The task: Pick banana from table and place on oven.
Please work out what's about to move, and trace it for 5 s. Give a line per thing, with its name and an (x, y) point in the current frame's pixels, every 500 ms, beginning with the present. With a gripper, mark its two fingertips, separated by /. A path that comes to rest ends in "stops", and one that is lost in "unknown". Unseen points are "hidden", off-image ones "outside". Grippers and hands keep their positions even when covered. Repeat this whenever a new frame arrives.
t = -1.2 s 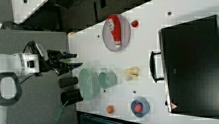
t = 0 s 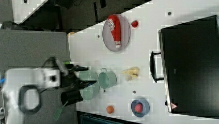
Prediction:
plush peeled banana: (131, 73) (131, 73) (131, 74) (132, 76) (123, 75) (109, 72) (98, 69) (132, 75) (166, 80) (186, 78) (193, 70)
black robot gripper: (89, 69)/(97, 82) (105, 67)/(112, 79) (118, 67)/(125, 78) (125, 72)/(130, 80) (118, 71)/(121, 78) (102, 68)/(105, 74) (90, 64)/(93, 71) (124, 69)/(128, 78) (158, 74)/(163, 86) (163, 76)/(171, 89) (143, 75)/(155, 90)

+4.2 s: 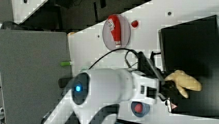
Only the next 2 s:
plush peeled banana: (183, 83) (189, 74) (196, 66) (200, 61) (200, 61)
black robot gripper: (174, 77)/(180, 89) (154, 76)/(163, 90) (133, 75)/(147, 90) (108, 71)/(122, 86) (77, 63)/(86, 76)

